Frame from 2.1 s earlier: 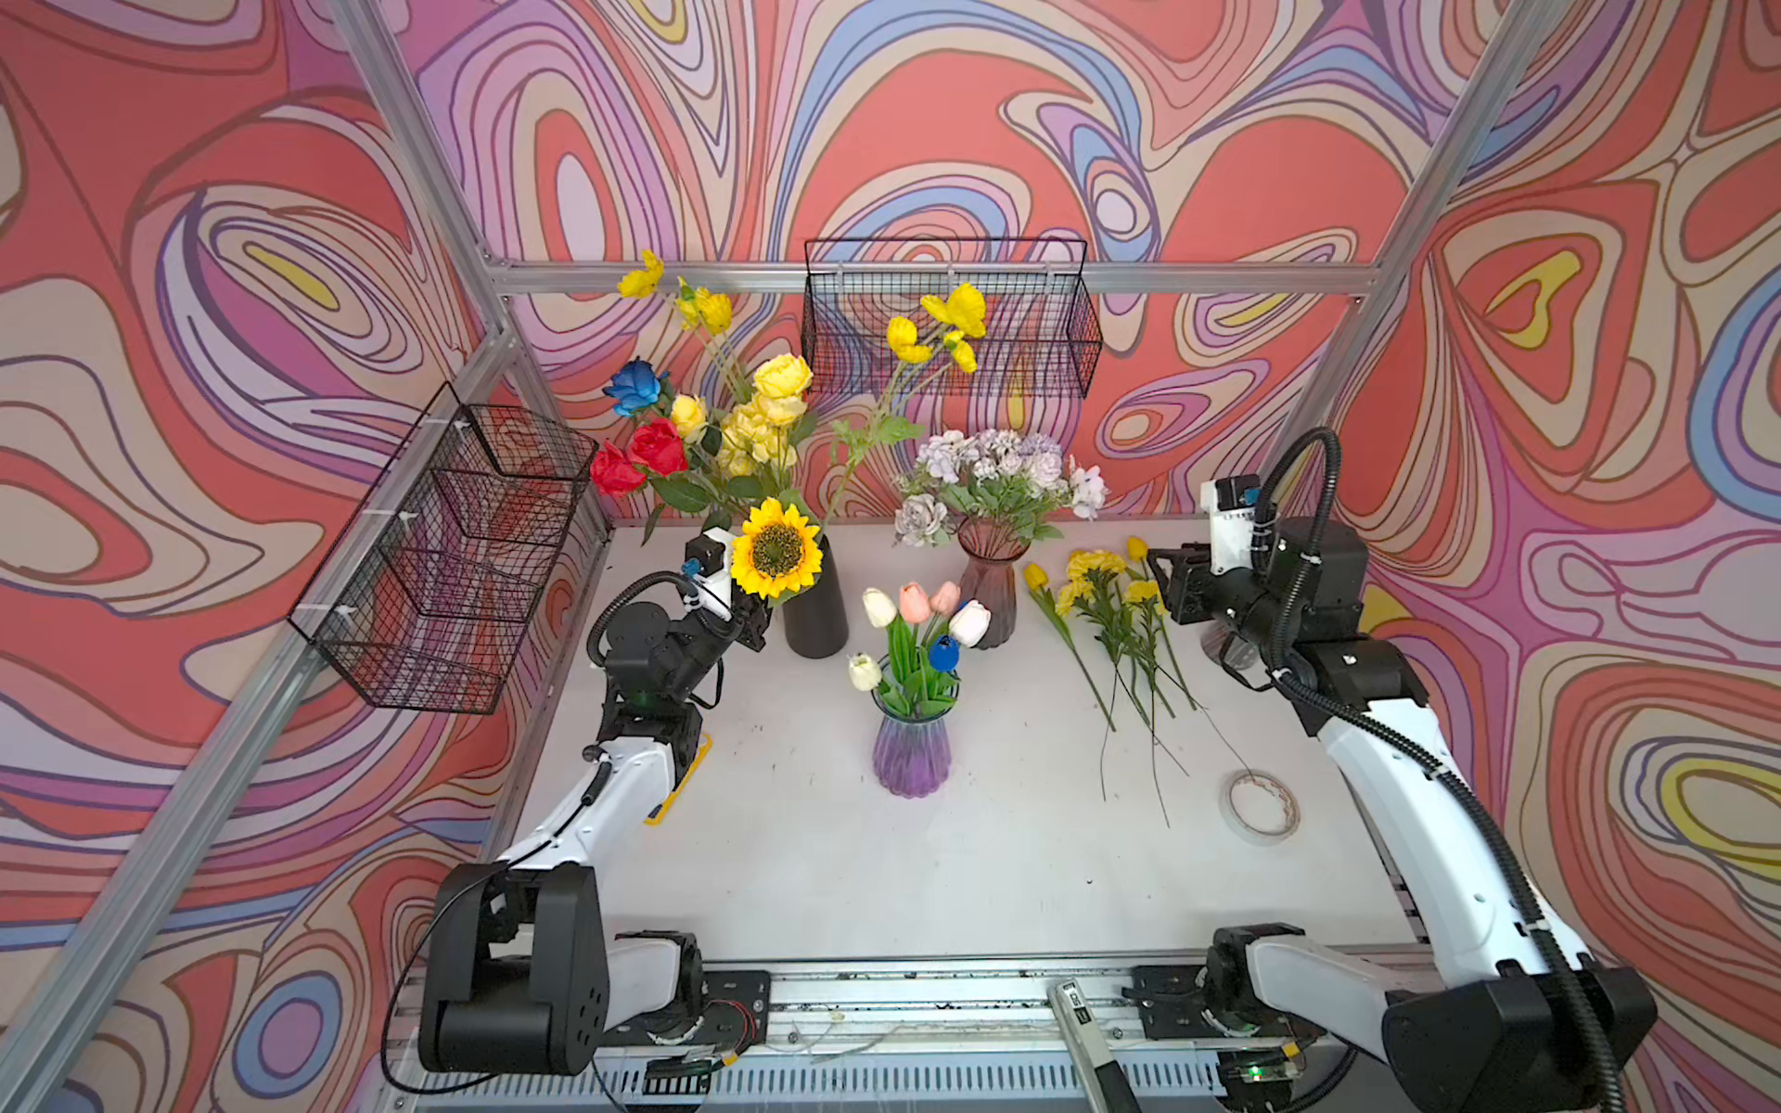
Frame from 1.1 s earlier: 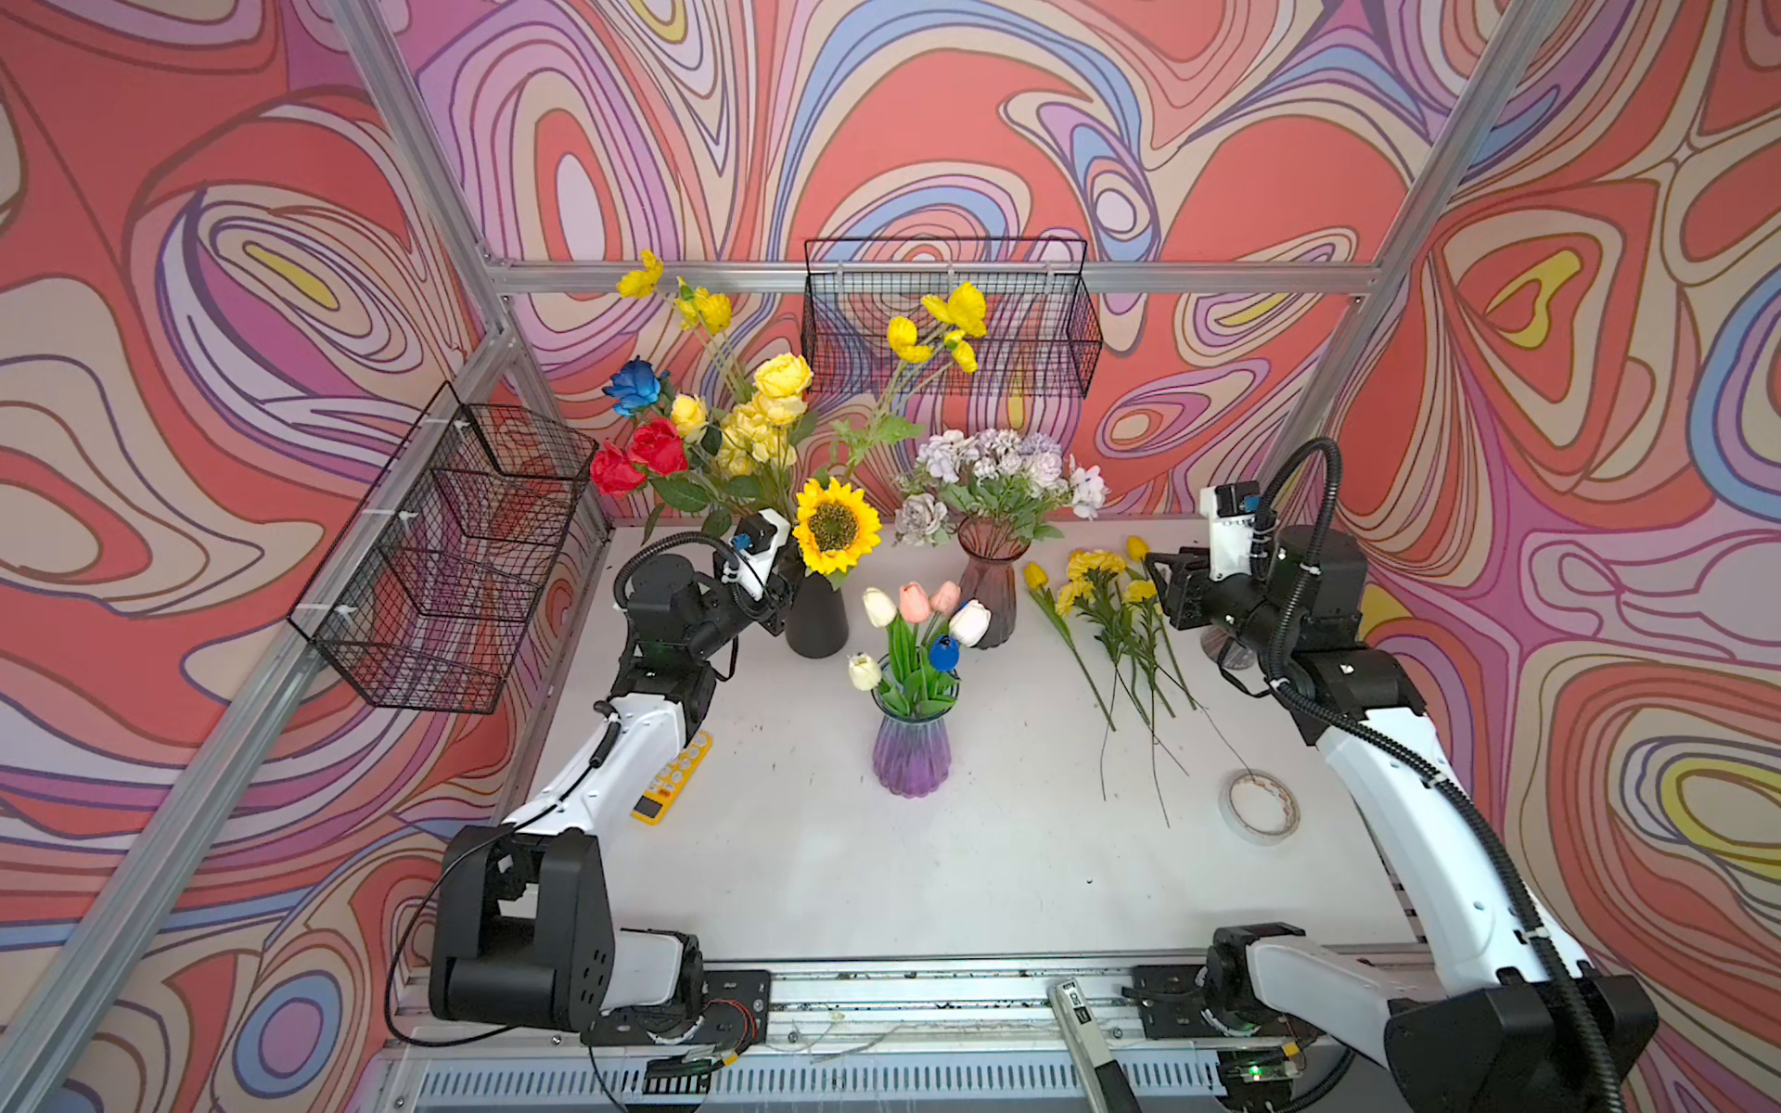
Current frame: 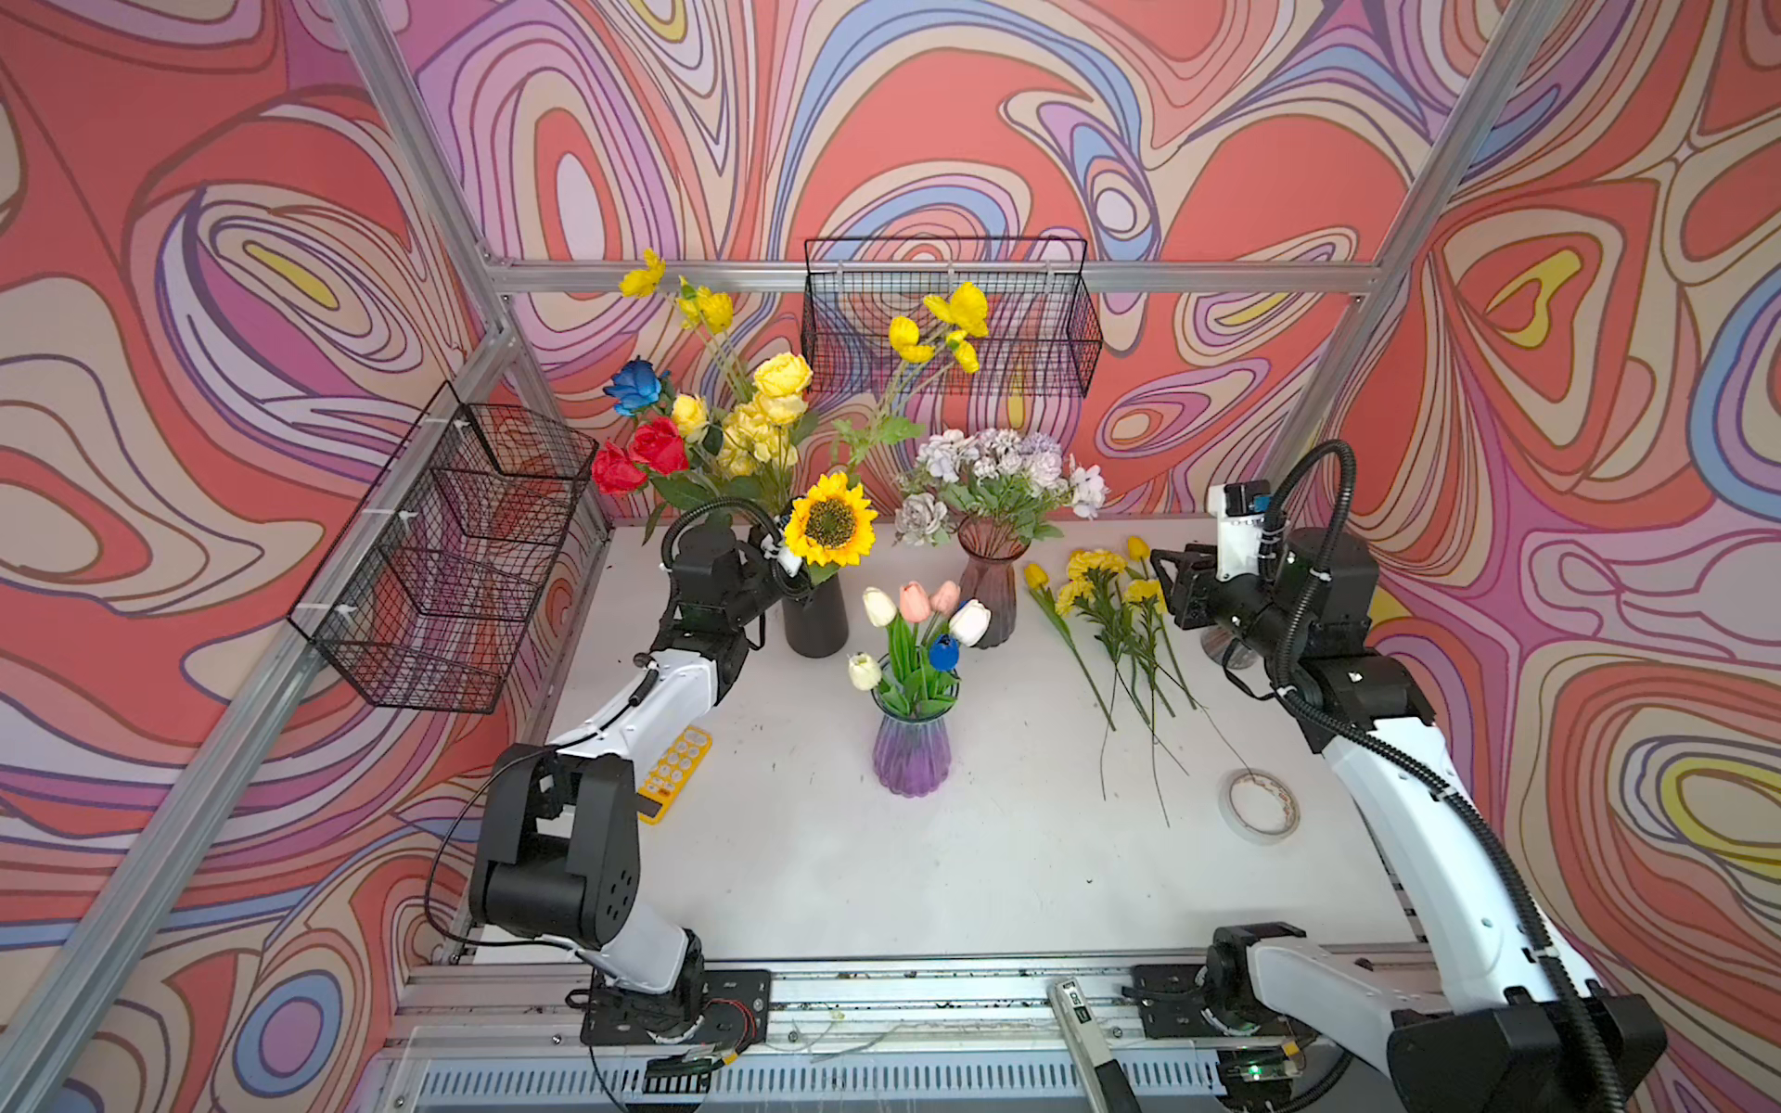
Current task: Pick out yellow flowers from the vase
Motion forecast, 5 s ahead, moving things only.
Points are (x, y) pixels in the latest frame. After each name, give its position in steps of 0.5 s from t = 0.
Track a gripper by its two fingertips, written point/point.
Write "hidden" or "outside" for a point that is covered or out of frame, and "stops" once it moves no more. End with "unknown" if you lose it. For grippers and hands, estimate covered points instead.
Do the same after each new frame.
sunflower: (827, 523) (829, 509) (801, 475) (774, 441) (726, 407) (706, 359) (777, 314) (835, 318) (858, 337) (867, 346) (842, 378)
robot's left gripper: (835, 528)/(841, 533) (835, 512)/(837, 513) (828, 481)/(830, 483) (822, 443)/(824, 445) (812, 414)/(814, 417) (821, 370)/(823, 372) (913, 365)/(915, 366) (965, 415)/(966, 417) (968, 442)/(969, 443) (970, 452)/(971, 453) (954, 450)/(971, 483)
robot's right gripper: (1154, 554)/(1184, 550) (1154, 552)/(1183, 548) (1149, 553)/(1178, 548) (1144, 547)/(1172, 543) (1125, 549)/(1148, 540) (1090, 551)/(1107, 533) (1026, 533)/(1039, 506) (991, 565)/(993, 542) (987, 573)/(989, 550) (968, 576)/(967, 570) (965, 570)/(965, 570)

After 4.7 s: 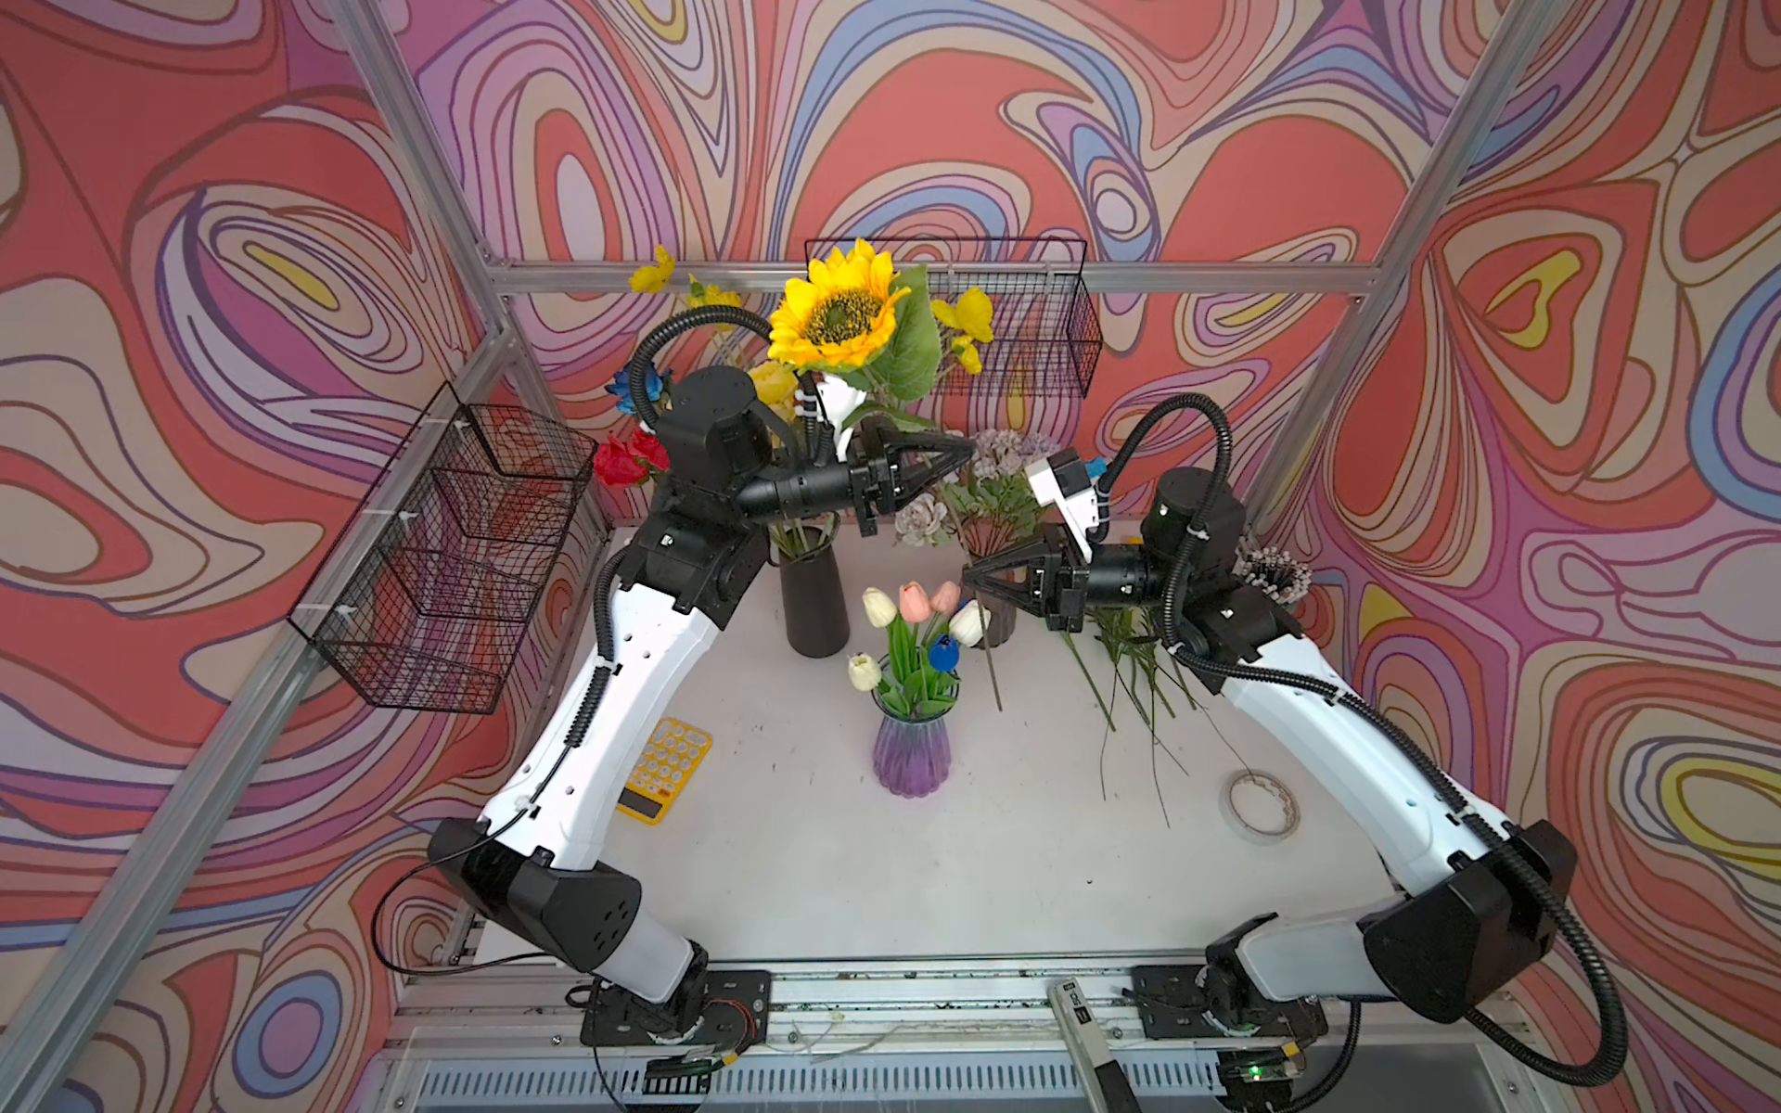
sunflower: (868, 348) (824, 398) (923, 324) (1045, 292) (1148, 339) (1180, 438) (1148, 539) (1135, 587) (1133, 601) (1130, 620) (1130, 620)
robot's left gripper: (969, 451)/(970, 453) (933, 450)/(959, 496) (898, 456)/(934, 503) (805, 533)/(856, 568) (749, 587)/(808, 611) (721, 615)/(784, 636) (710, 632)/(775, 652) (707, 642)/(773, 660) (726, 625)/(783, 640) (763, 597)/(803, 611) (810, 527)/(842, 544)
robot's right gripper: (964, 574)/(964, 574) (966, 562)/(966, 562) (988, 553)/(988, 553) (1090, 520)/(1090, 520) (1165, 532)/(1165, 532) (1184, 601)/(1184, 601) (1147, 666)/(1147, 666) (1136, 685)/(1136, 685) (1134, 700)/(1134, 700) (1138, 672)/(1159, 680) (1132, 631)/(1159, 636)

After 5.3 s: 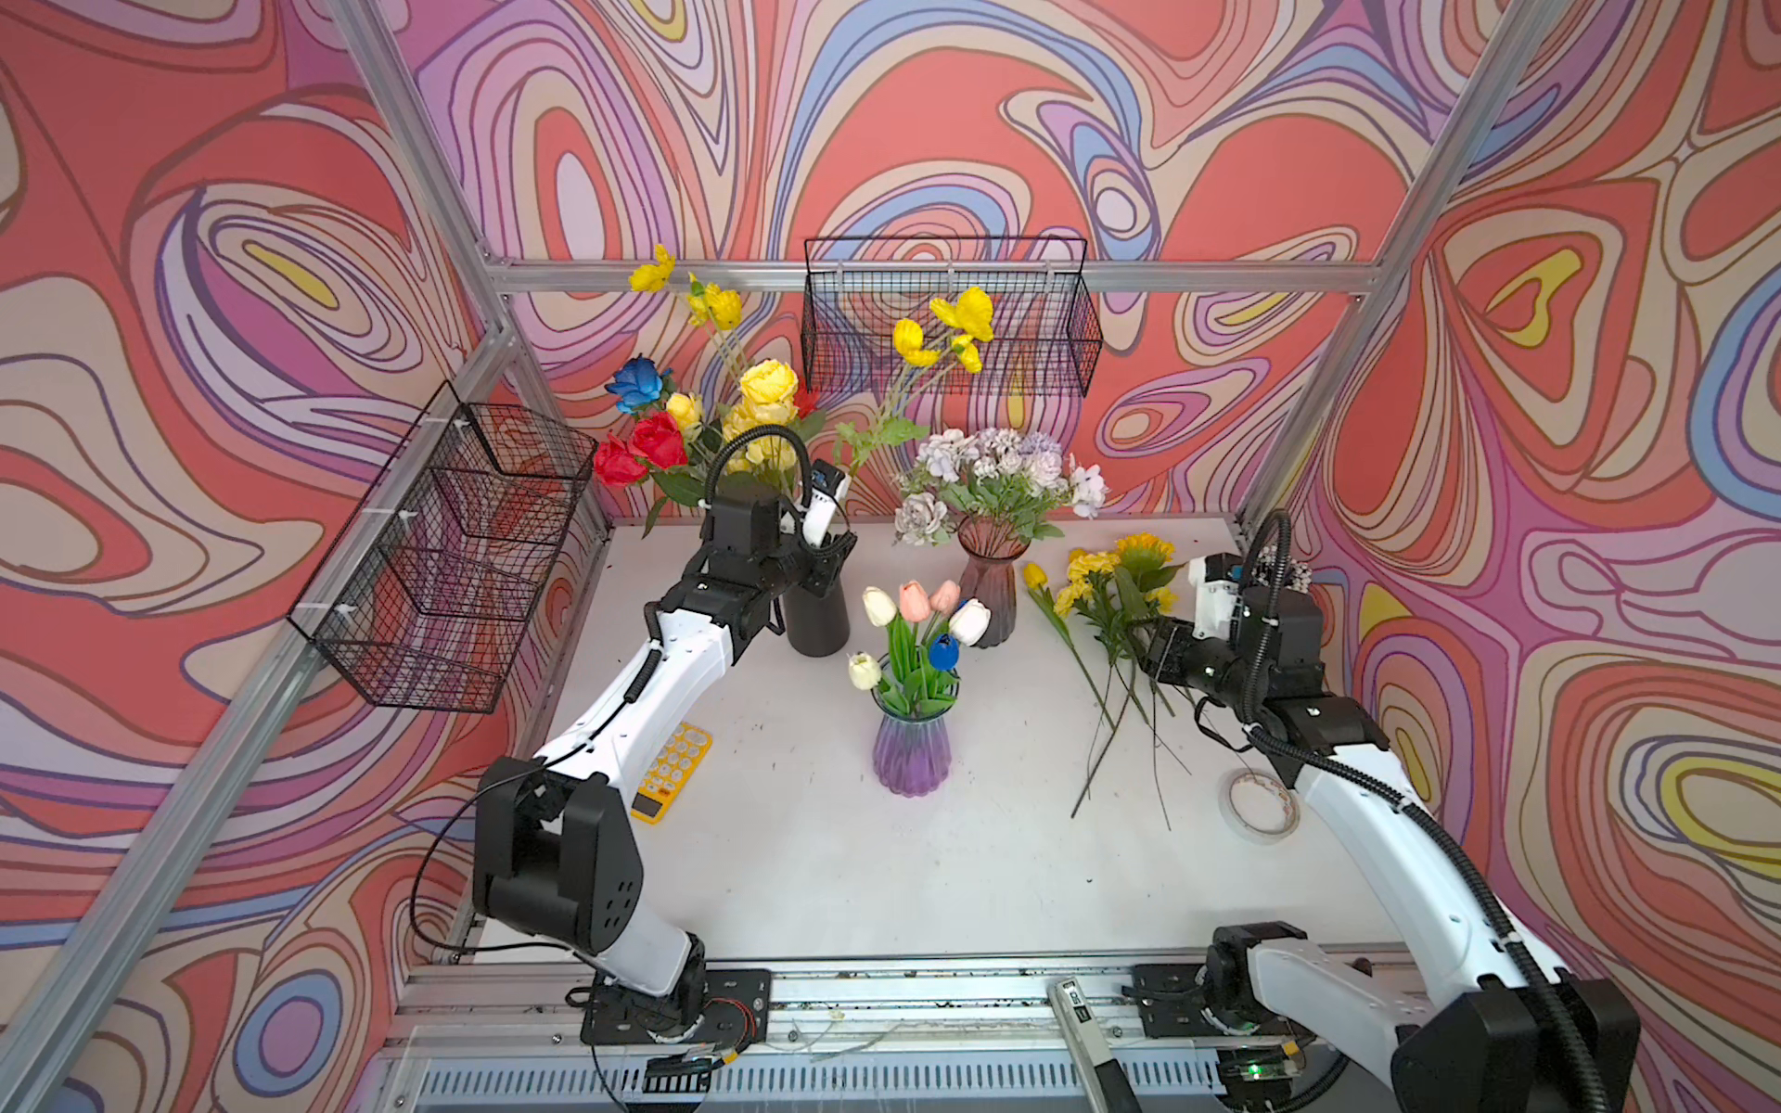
yellow poppy stem: (916, 384) (916, 384) (919, 386) (921, 379) (917, 340) (908, 300) (893, 245) (860, 217) (855, 207) (892, 225) (930, 250)
robot's left gripper: (825, 521)/(855, 540) (825, 500)/(854, 517) (840, 497)/(850, 502) (846, 496)/(848, 498) (839, 469)/(842, 471) (841, 452)/(843, 454) (835, 421)/(838, 423) (833, 418)/(836, 420) (873, 433)/(875, 435) (933, 444)/(935, 446) (982, 454)/(984, 455)
robot's right gripper: (1127, 627)/(1152, 632) (1126, 633)/(1150, 638) (1125, 633)/(1149, 638) (1122, 631)/(1145, 636) (1117, 627)/(1139, 632) (1110, 622)/(1130, 626) (1108, 622)/(1127, 626) (1106, 622)/(1125, 626) (1065, 637)/(1081, 630) (1028, 637)/(1042, 620) (1016, 608)/(1030, 589)

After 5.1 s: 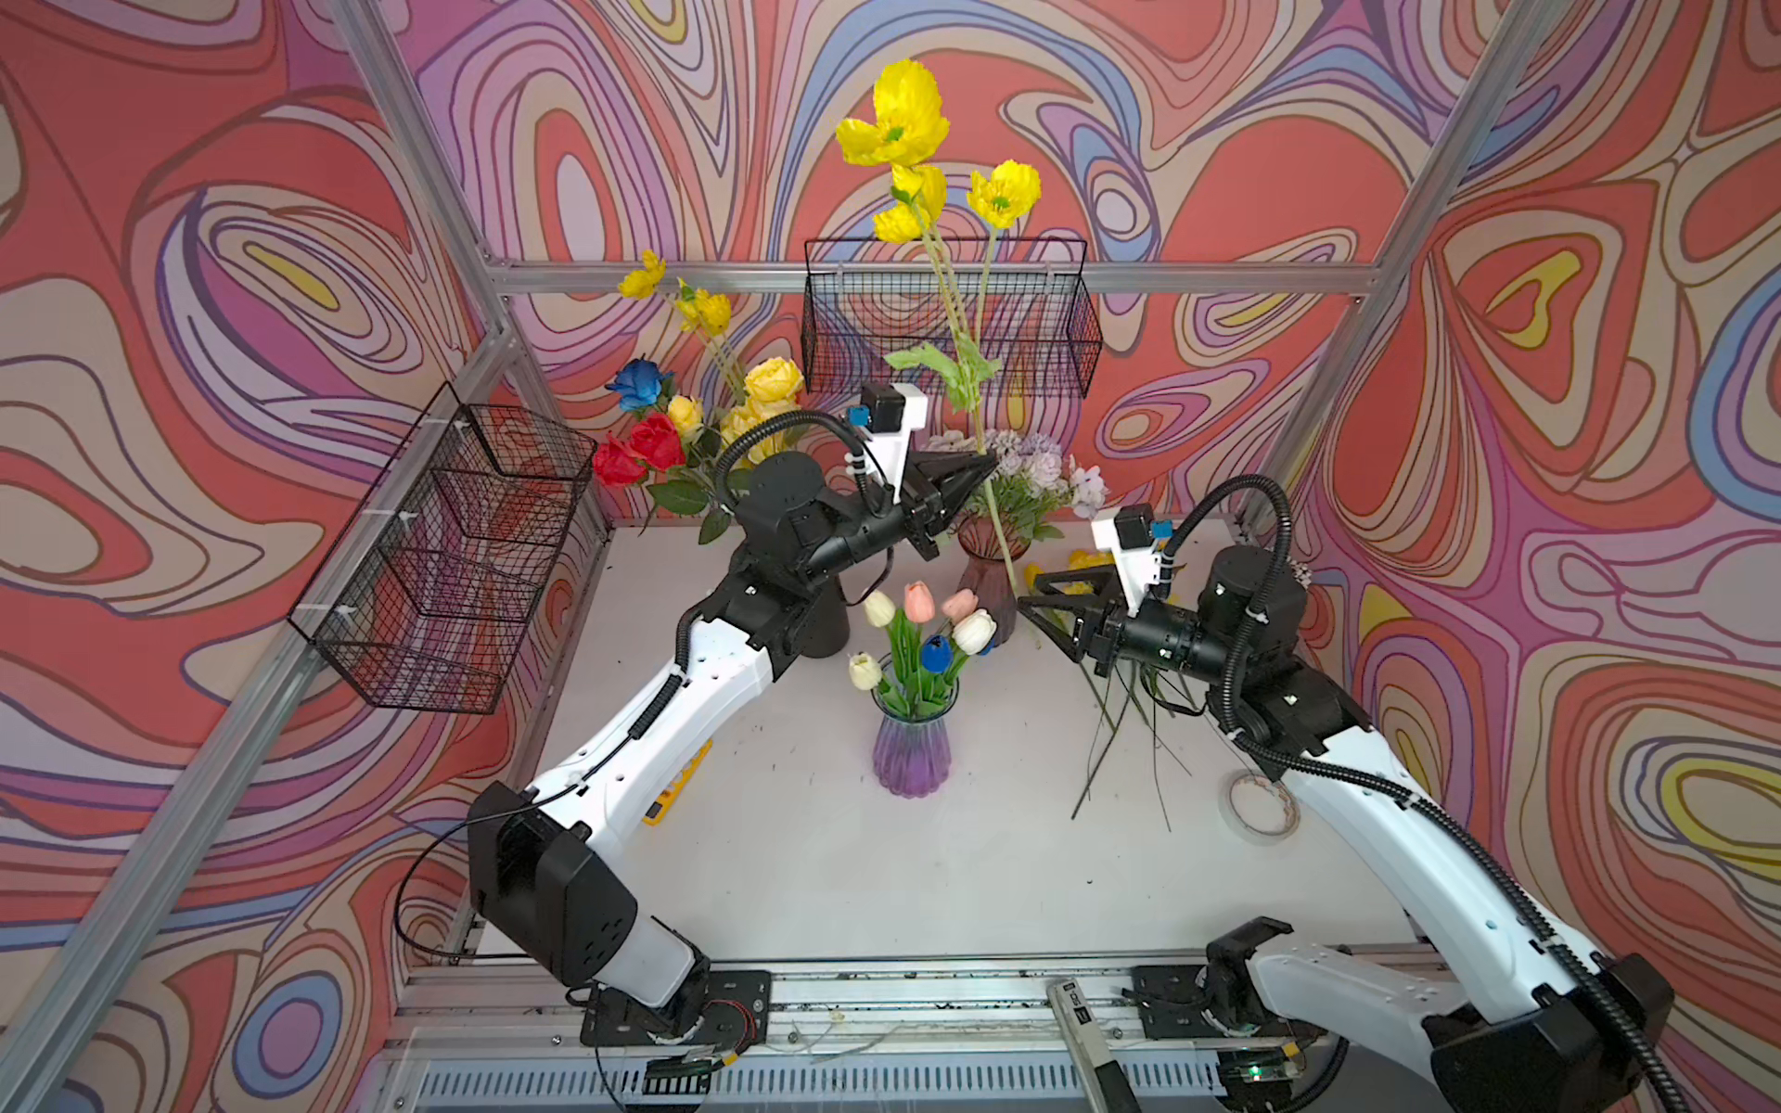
yellow poppy stem: (938, 256) (963, 278) (956, 287) (950, 296) (1064, 307) (1120, 371) (1117, 469) (1103, 556) (1073, 620) (1066, 638) (1052, 642)
robot's left gripper: (991, 459)/(993, 461) (1012, 489)/(1014, 491) (1019, 500)/(1020, 502) (1015, 495)/(1021, 503) (936, 498)/(971, 531) (848, 545)/(900, 577) (790, 589)/(854, 617) (759, 601)/(829, 625) (739, 602)/(811, 623) (721, 608)/(793, 623) (714, 609)/(774, 618)
robot's right gripper: (1018, 602)/(1033, 583) (1019, 606)/(1032, 588) (1016, 613)/(1023, 601) (1014, 614)/(1014, 614) (1058, 585)/(1058, 584) (1132, 618)/(1132, 618) (1129, 676)/(1130, 676) (1097, 714)/(1097, 715) (1078, 733)/(1078, 733) (1073, 747)/(1074, 747) (1072, 721)/(1090, 724)

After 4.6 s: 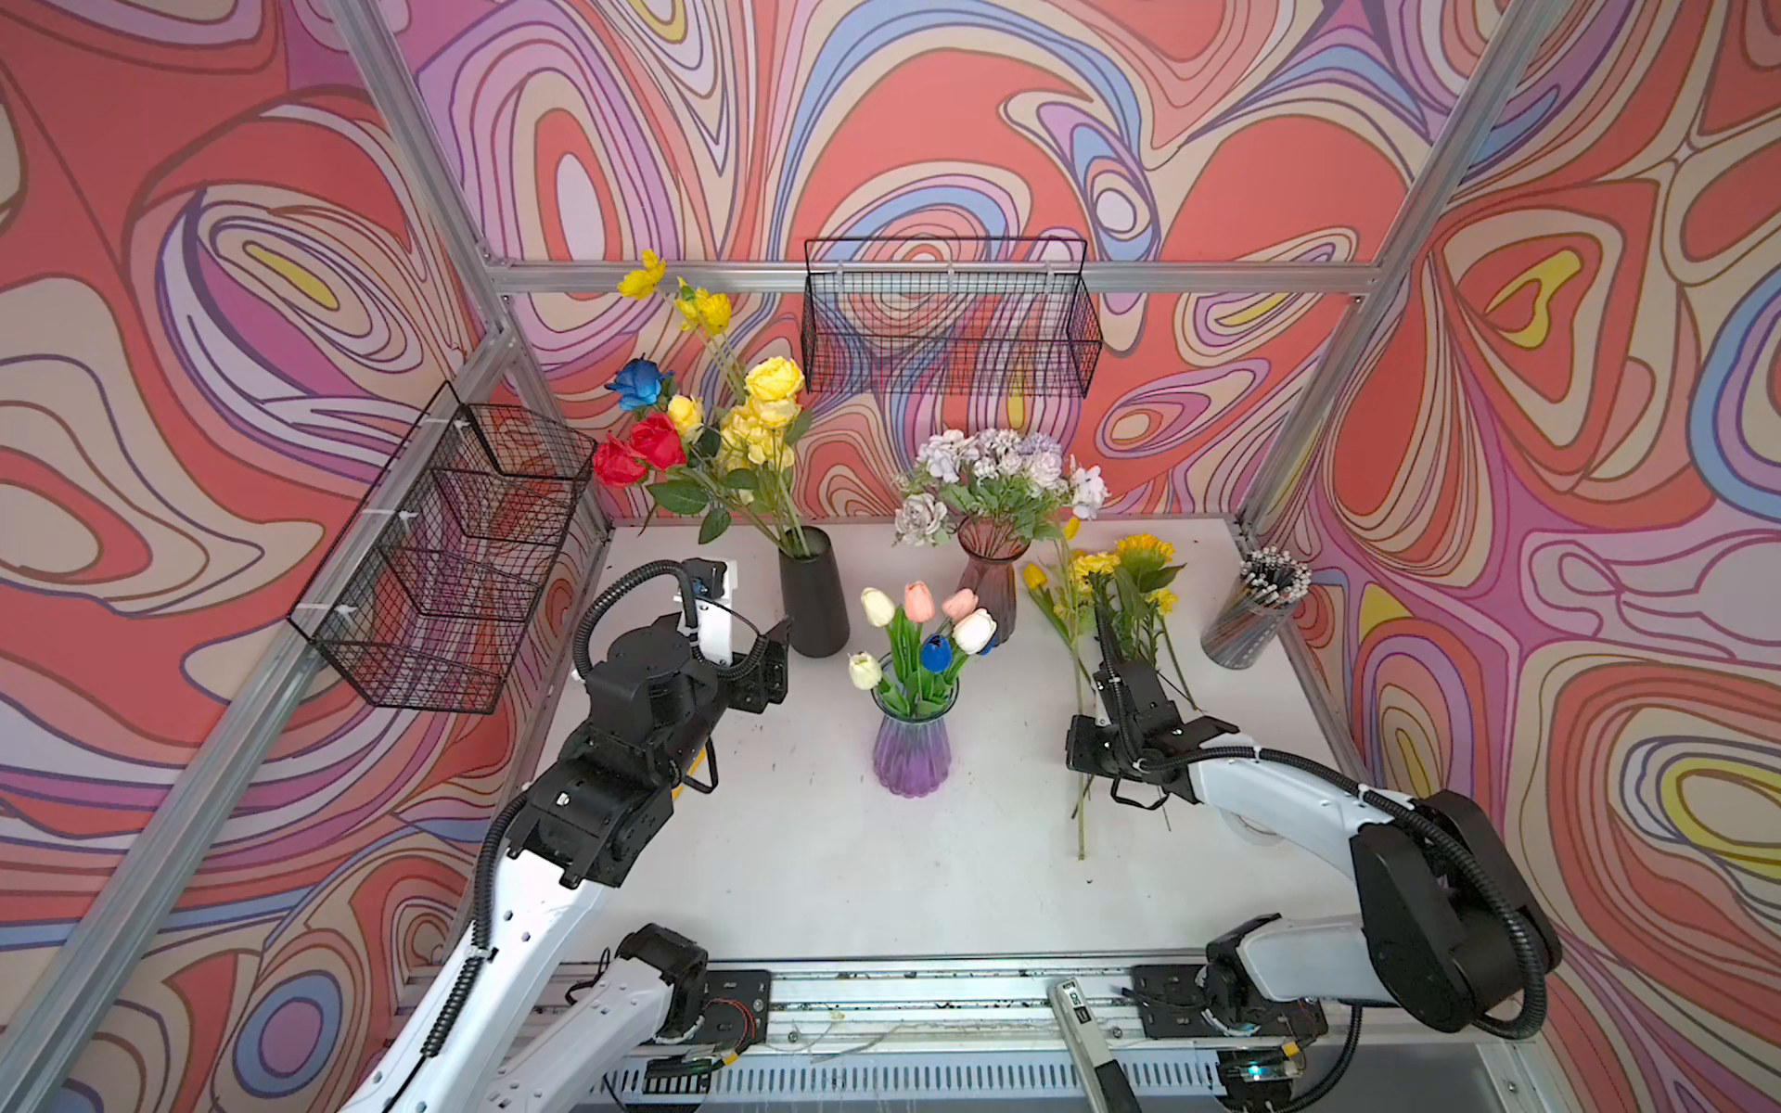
robot's left gripper: (718, 607)/(788, 621) (714, 607)/(770, 615) (756, 583)/(791, 591) (787, 552)/(820, 562) (787, 537)/(828, 545) (775, 528)/(813, 535) (762, 504)/(802, 512) (764, 517)/(808, 524) (761, 522)/(802, 522) (770, 520)/(802, 518) (777, 515)/(803, 515)
robot's right gripper: (1072, 747)/(1075, 748) (1075, 705)/(1096, 709) (1086, 671)/(1110, 673) (1086, 663)/(1109, 665) stops

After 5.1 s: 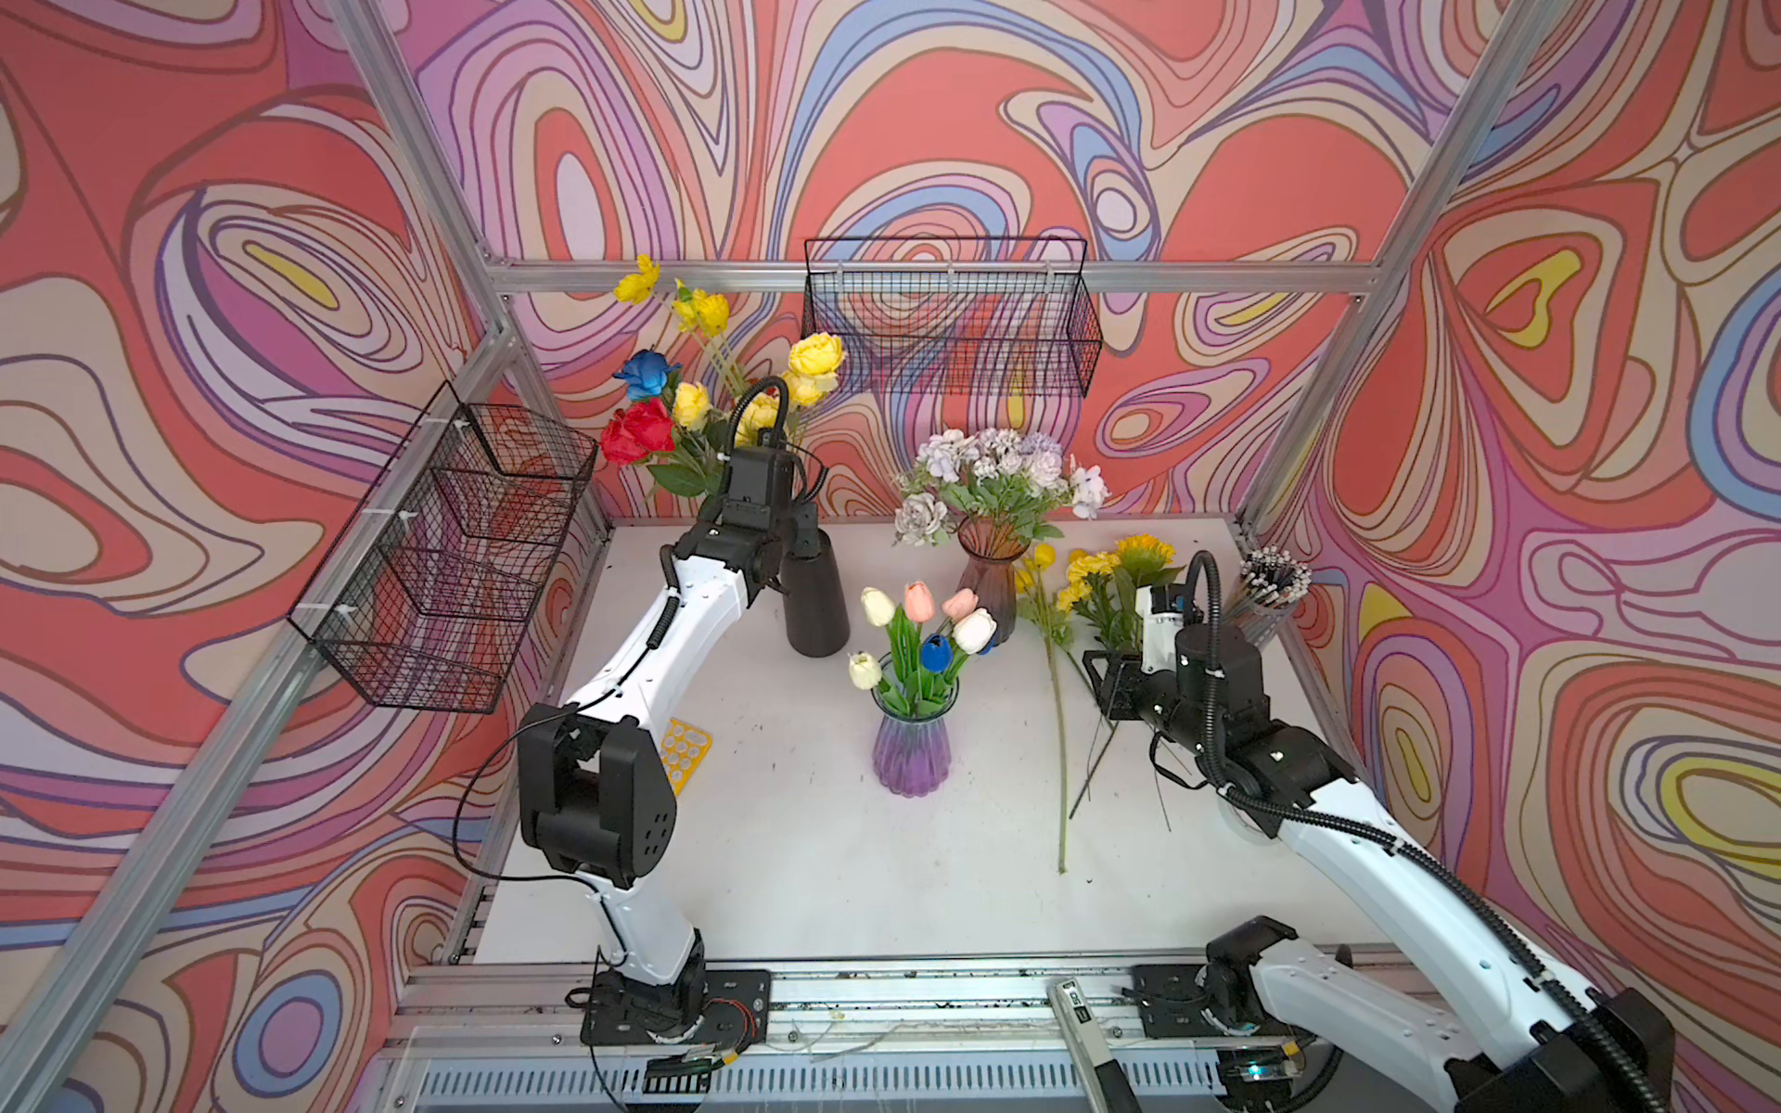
yellow rose spray: (776, 403) (784, 402) (793, 401) (802, 397) (812, 401) (816, 406) (815, 426) (832, 473) (864, 486) (903, 493) (913, 486)
robot's left gripper: (781, 514)/(801, 514) (792, 510)/(794, 510) (788, 512)/(789, 512) (798, 499)/(799, 499) (813, 498)/(814, 499) (814, 499)/(815, 500) (813, 516)/(819, 519) (816, 519)/(829, 526) (812, 527)/(830, 538) (810, 536)/(832, 553) (816, 536)/(840, 557)

